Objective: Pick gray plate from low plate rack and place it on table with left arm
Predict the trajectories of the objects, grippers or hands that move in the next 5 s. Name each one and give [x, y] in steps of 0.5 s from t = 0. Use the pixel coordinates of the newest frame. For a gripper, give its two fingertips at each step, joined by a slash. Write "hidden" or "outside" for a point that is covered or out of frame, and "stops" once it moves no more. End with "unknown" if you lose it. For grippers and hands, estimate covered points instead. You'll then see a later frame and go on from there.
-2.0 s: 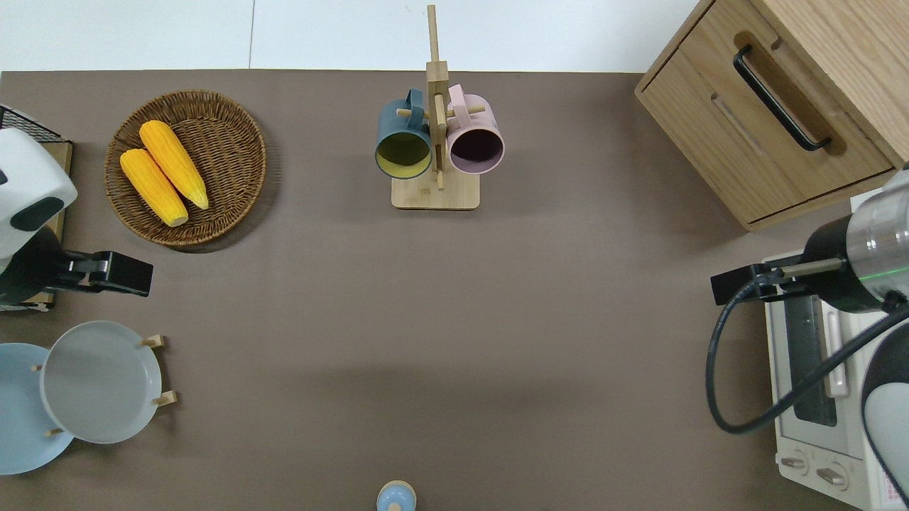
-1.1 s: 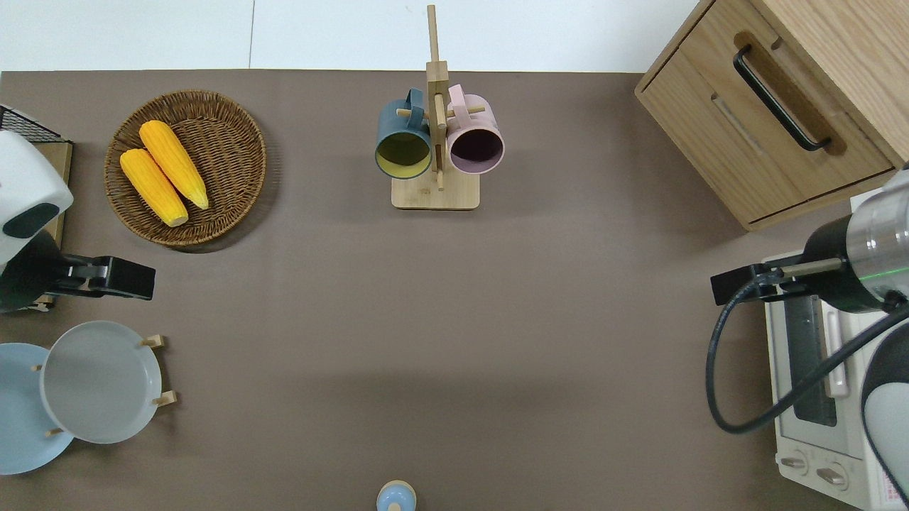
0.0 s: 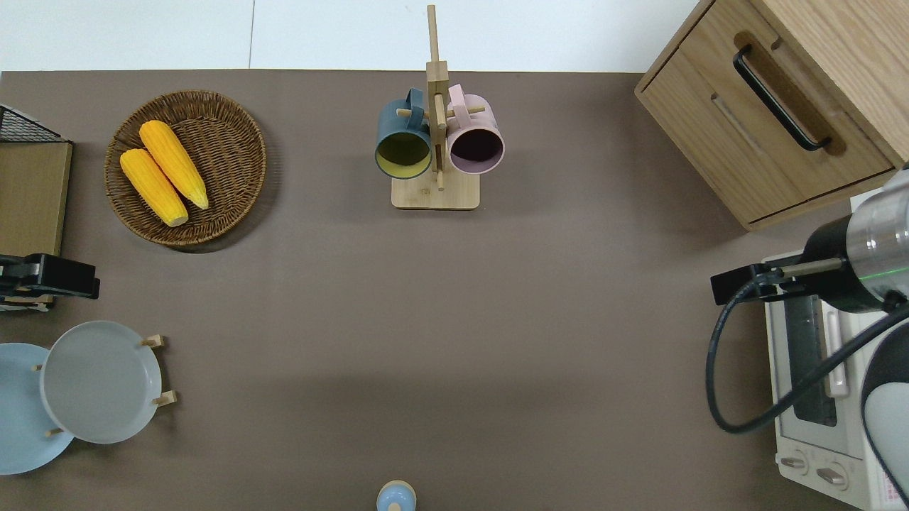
gray plate: [101, 382] [101, 382] [101, 382] [101, 382] [101, 382] [101, 382] [101, 382] [101, 382] [102, 382] [98, 383] [80, 390]
robot's left gripper: [94, 290]/[7, 293] [66, 303]/outside [59, 327]/outside [70, 335]/outside [72, 353]/outside [81, 362]/[10, 363] [96, 368]/[29, 369] [96, 372]/[38, 373] [76, 372]/[65, 373] [76, 373]/[69, 373] [53, 378]/[44, 379]

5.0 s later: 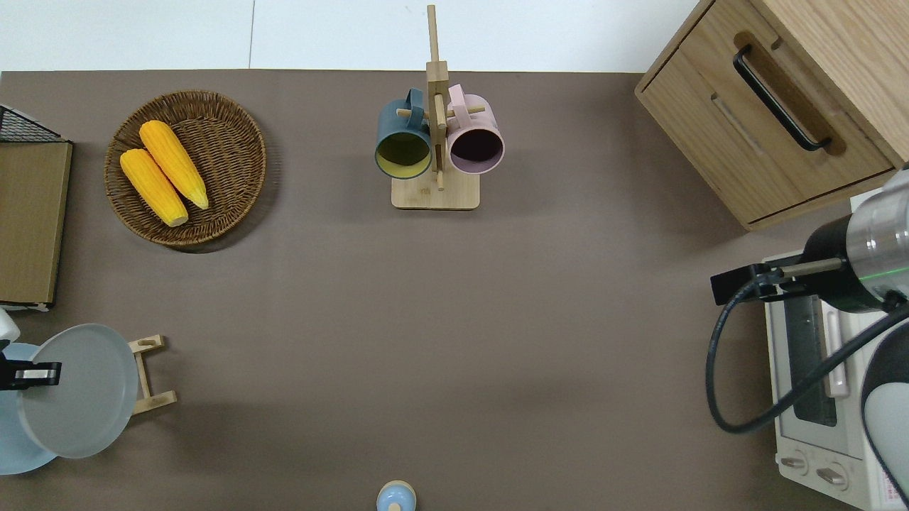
gray plate: [80, 390] [54, 399] [102, 396] [153, 390] [203, 383] [232, 389] [245, 390] [250, 390] [268, 391] [276, 389] [276, 389]
robot's left gripper: [53, 378]/[44, 379] [18, 385]/[9, 385] [72, 379]/[64, 380] [123, 374]/[116, 375] [178, 369]/[172, 369] [214, 375]/[209, 375] [225, 377]/[220, 377] [226, 376]/[221, 376] [240, 375]/[213, 373] [227, 359]/[184, 358] [148, 332]/[87, 335]

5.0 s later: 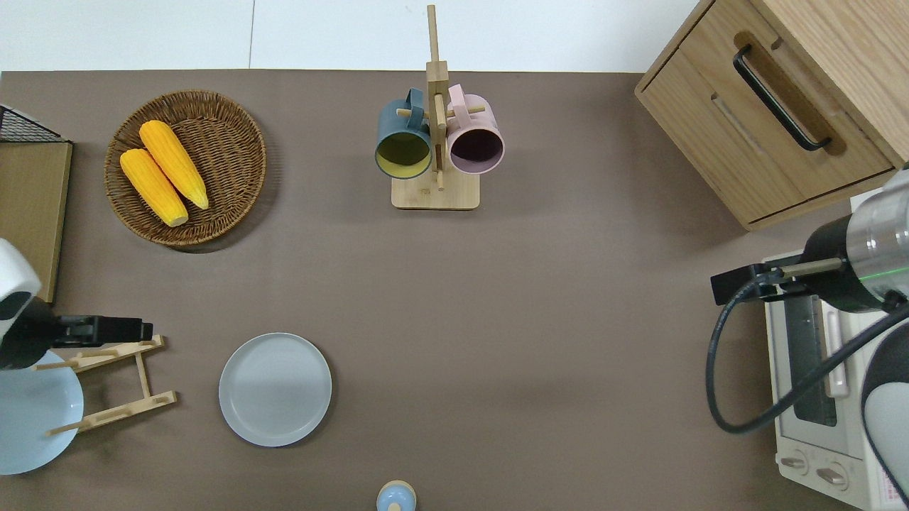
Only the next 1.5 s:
robot's left gripper: [148, 332]/[87, 335] [107, 309]/[33, 312] [128, 300]/[47, 296] [155, 289]/[78, 282]

